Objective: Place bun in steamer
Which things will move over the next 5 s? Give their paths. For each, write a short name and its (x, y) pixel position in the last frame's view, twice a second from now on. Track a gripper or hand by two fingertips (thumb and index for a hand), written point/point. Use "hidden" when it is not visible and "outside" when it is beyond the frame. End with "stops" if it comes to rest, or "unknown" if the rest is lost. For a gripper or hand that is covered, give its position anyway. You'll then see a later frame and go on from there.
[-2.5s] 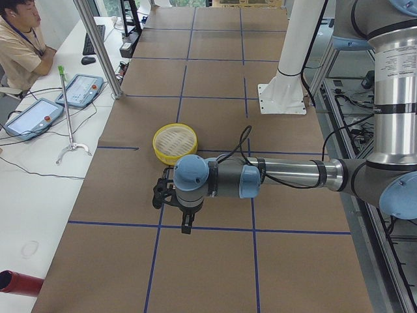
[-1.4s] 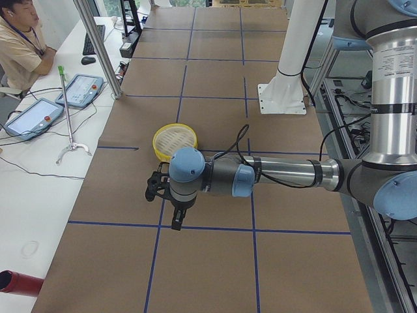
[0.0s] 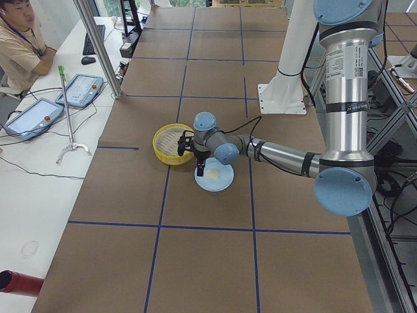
pale round bun: (212, 175) (212, 175) (212, 175) (212, 175) (212, 173) (211, 170) (209, 166) (196, 156) (184, 145) (177, 139) (179, 140)
robot's left gripper: (204, 177)/(206, 161) (208, 180)/(209, 166) (209, 180)/(210, 168) (209, 182)/(210, 171) (209, 182)/(210, 172) (210, 181)/(210, 173) (207, 172)/(208, 166) (191, 158)/(191, 153) (177, 148)/(177, 143) (175, 146)/(176, 141) (181, 146)/(181, 141)

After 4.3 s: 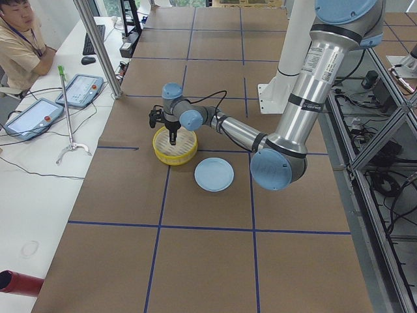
robot's left gripper: (173, 146)/(173, 141) (179, 146)/(180, 141) (182, 146)/(182, 140) (177, 148)/(178, 135) (156, 152)/(161, 136) (153, 194)/(160, 174) (154, 216)/(161, 193) (160, 218)/(166, 195) (167, 222)/(172, 199) (170, 225)/(175, 201) (170, 225)/(175, 202)

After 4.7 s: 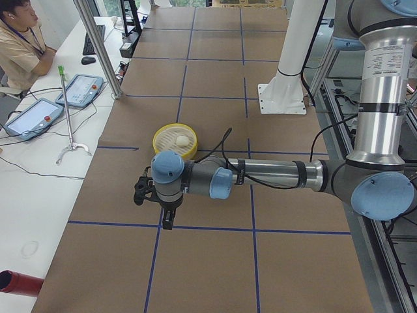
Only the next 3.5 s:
person's hand: outside outside outside outside outside outside (51, 49)/(56, 52) (55, 59)/(57, 65)

